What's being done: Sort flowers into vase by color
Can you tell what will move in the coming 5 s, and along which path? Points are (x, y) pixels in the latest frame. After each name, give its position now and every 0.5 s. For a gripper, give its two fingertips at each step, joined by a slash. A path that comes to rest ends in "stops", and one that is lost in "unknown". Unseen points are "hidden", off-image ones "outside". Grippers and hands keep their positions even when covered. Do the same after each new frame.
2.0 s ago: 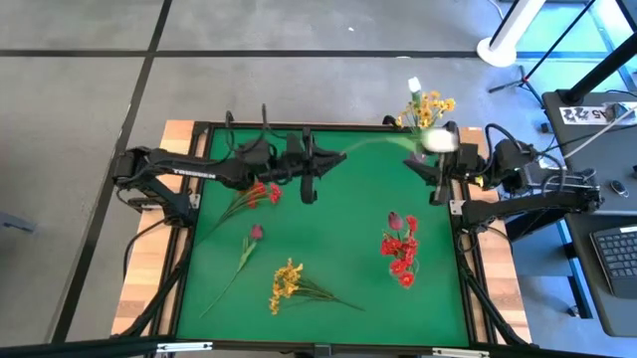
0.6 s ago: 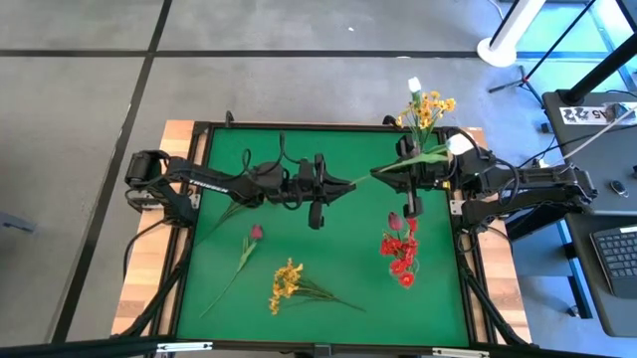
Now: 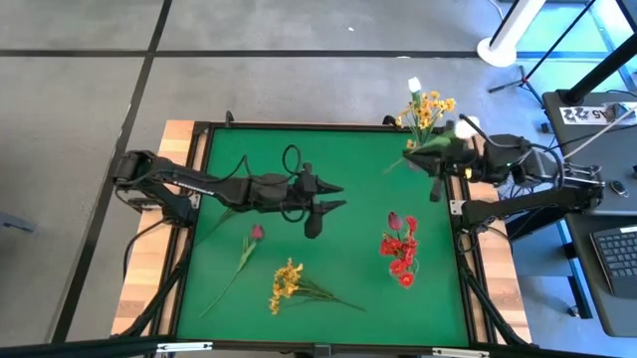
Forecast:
white tulip: (436, 145) (447, 139) (445, 132) (442, 130) (436, 129) (426, 130) (417, 126) (409, 122) stops
robot's left gripper: (344, 191)/(346, 203) (328, 177)/(334, 189) (303, 170)/(309, 181) (297, 172)/(302, 182) (296, 165)/(302, 174) (297, 166)/(303, 175) (297, 168)/(302, 177) (297, 171)/(302, 180) (295, 193)/(299, 201) (271, 191)/(277, 197) (236, 198)/(243, 205)
robot's right gripper: (404, 153)/(404, 153) (433, 132)/(433, 132) (441, 129)/(441, 129) (435, 131)/(435, 131) (431, 131)/(431, 131) (424, 139)/(425, 139) (424, 140)/(436, 135) (432, 135)/(447, 126) (443, 153)/(443, 137) (439, 149)/(439, 134) (423, 149)/(424, 133)

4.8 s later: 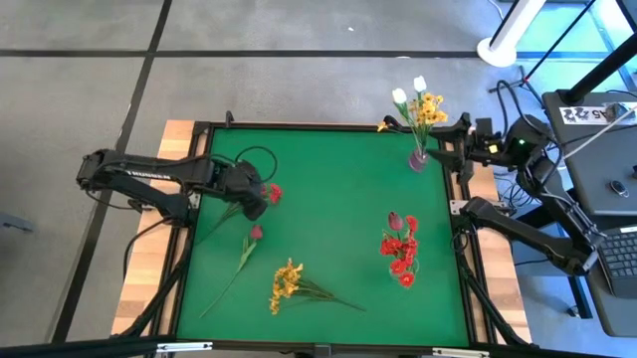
red flower bunch: (245, 203) (245, 203) (245, 203) (246, 192) (262, 169) (288, 142) (314, 115) (318, 118) (325, 118) (324, 121) (329, 127)
robot's left gripper: (248, 191)/(255, 198) (227, 205)/(238, 214) (221, 207)/(234, 215) (228, 211)/(233, 214) (251, 188)/(252, 188) (306, 141)/(306, 141) (330, 140)/(330, 140) (338, 142)/(338, 143) (343, 142)/(343, 142) (343, 146)/(343, 146) (346, 154)/(346, 155)
robot's right gripper: (426, 149)/(427, 134) (424, 150)/(425, 134) (424, 151)/(425, 134) (424, 150)/(425, 134) (424, 150)/(425, 134) (424, 150)/(423, 133) (398, 158)/(392, 140) (368, 165)/(362, 149) (361, 168)/(353, 153) (348, 175)/(340, 164) (343, 172)/(342, 171)

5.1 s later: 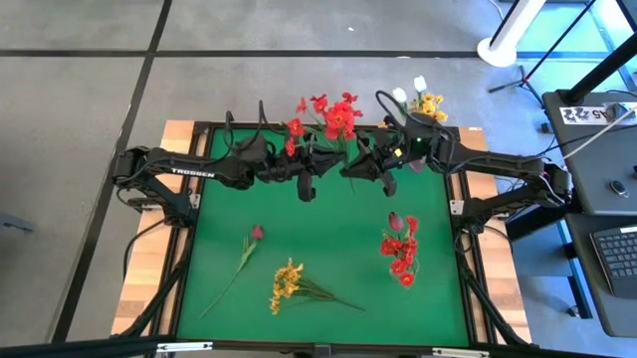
red flower bunch: (329, 128) (378, 127) (417, 130) (422, 146) (427, 162) (430, 178) (426, 194) (422, 214) (423, 231) (417, 231) (410, 235)
robot's left gripper: (346, 156)/(346, 156) (343, 158)/(343, 168) (339, 170)/(338, 185) (338, 169)/(340, 184) (337, 174)/(339, 189) stops
robot's right gripper: (343, 172)/(342, 172) (355, 165)/(355, 165) (417, 168)/(417, 167) (415, 194)/(415, 193) (421, 205)/(421, 205) (424, 221)/(424, 220) (419, 236)/(419, 236) (420, 246)/(420, 245) (423, 258)/(422, 257) (409, 253)/(409, 252) (409, 259)/(408, 257)

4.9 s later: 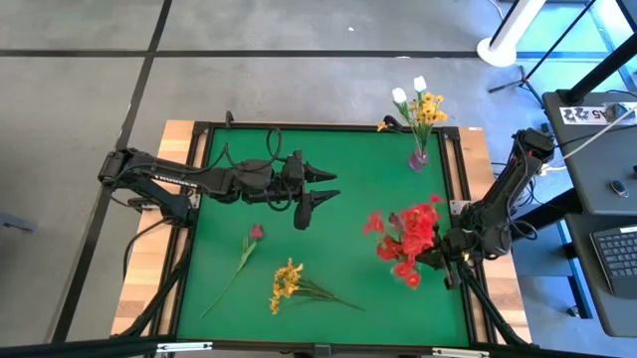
red flower bunch: (409, 234) (413, 239) (418, 245) (420, 249) stops
robot's left gripper: (336, 178)/(339, 192) (336, 178)/(339, 192) (336, 178)/(339, 192) (336, 178)/(339, 192) (336, 178)/(338, 193) (336, 179)/(338, 193) (331, 183)/(334, 196) (302, 193)/(308, 203) (281, 218)/(287, 228) (253, 236)/(262, 245) (241, 255)/(249, 264)
robot's right gripper: (409, 258)/(408, 256) (411, 263)/(408, 255) (416, 268)/(410, 255) (422, 270)/(415, 253) (428, 268)/(422, 251) (443, 271)/(439, 257) (454, 248)/(452, 234) (448, 209)/(448, 191) (448, 218)/(443, 192) (450, 231)/(443, 203) (446, 231)/(440, 203)

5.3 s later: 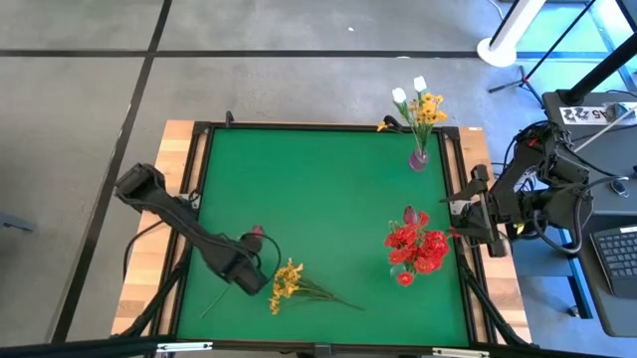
dark red tulip: (239, 265) (239, 265) (239, 265) (266, 235) (292, 206) (315, 182) (319, 176) (318, 172) (323, 165) (327, 169) (327, 172)
robot's left gripper: (236, 258)/(245, 268) (234, 260)/(245, 273) (236, 263)/(245, 273) (242, 261)/(243, 262) (276, 223)/(276, 223) (323, 194)/(323, 194) (330, 198)/(330, 198) (330, 191)/(330, 191) (335, 182)/(335, 182) (337, 190)/(337, 190) (336, 193)/(336, 194)
robot's right gripper: (445, 230)/(440, 203) (442, 231)/(437, 204) (440, 229)/(437, 203) (440, 228)/(437, 201) (439, 224)/(437, 197) (439, 220)/(438, 194) (418, 260)/(406, 234) (365, 211)/(361, 187) (341, 213)/(337, 191) (340, 209)/(338, 196) (339, 203)/(339, 202)

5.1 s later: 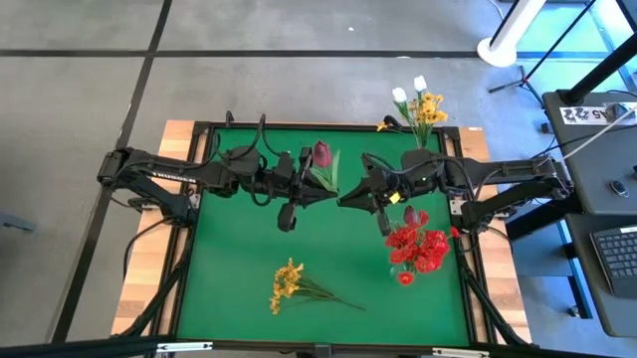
dark red tulip: (327, 173) (381, 145) (432, 135) (436, 140) (441, 156) (441, 176) (441, 215) (475, 228) (461, 257) (446, 273) (425, 282)
robot's left gripper: (337, 192)/(336, 195) (326, 181)/(325, 192) (325, 187)/(325, 198) (347, 228)/(346, 238) stops
robot's right gripper: (340, 203)/(339, 202) (375, 178)/(375, 178) (424, 172)/(424, 172) (432, 174)/(432, 174) (431, 198)/(431, 198) (448, 204)/(448, 204) (434, 245)/(434, 245) (461, 255)/(461, 255) (444, 276)/(444, 276) (428, 285)/(428, 285) (413, 290)/(413, 290)

